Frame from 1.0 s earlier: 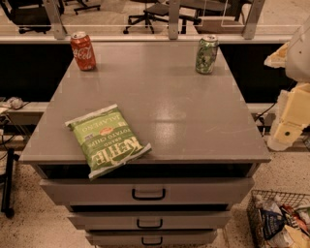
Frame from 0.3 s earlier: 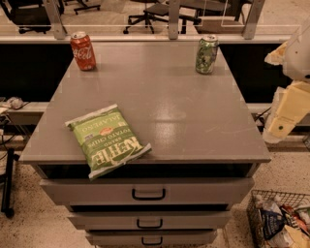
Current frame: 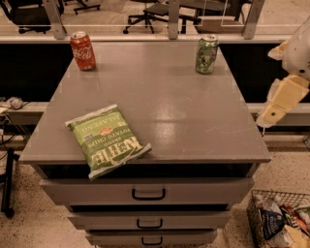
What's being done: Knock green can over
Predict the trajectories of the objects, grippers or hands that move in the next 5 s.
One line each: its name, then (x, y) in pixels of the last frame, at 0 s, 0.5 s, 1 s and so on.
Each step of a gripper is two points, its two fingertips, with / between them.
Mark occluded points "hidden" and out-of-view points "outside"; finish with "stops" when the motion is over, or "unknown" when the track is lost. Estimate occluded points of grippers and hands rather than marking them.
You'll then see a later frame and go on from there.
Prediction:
green soda can: (207, 54) (207, 54) (207, 54) (207, 54) (207, 54) (205, 55) (198, 57) (186, 63) (172, 72) (176, 93) (176, 100)
robot gripper: (262, 124)/(269, 54) (247, 104)/(265, 49) (231, 87)/(254, 46) (218, 79)/(242, 46) (208, 73)/(230, 45) (199, 72)/(218, 46) (192, 74)/(207, 49) (191, 79)/(196, 54) (192, 77)/(190, 47) (193, 74)/(189, 38) (201, 74)/(199, 34)

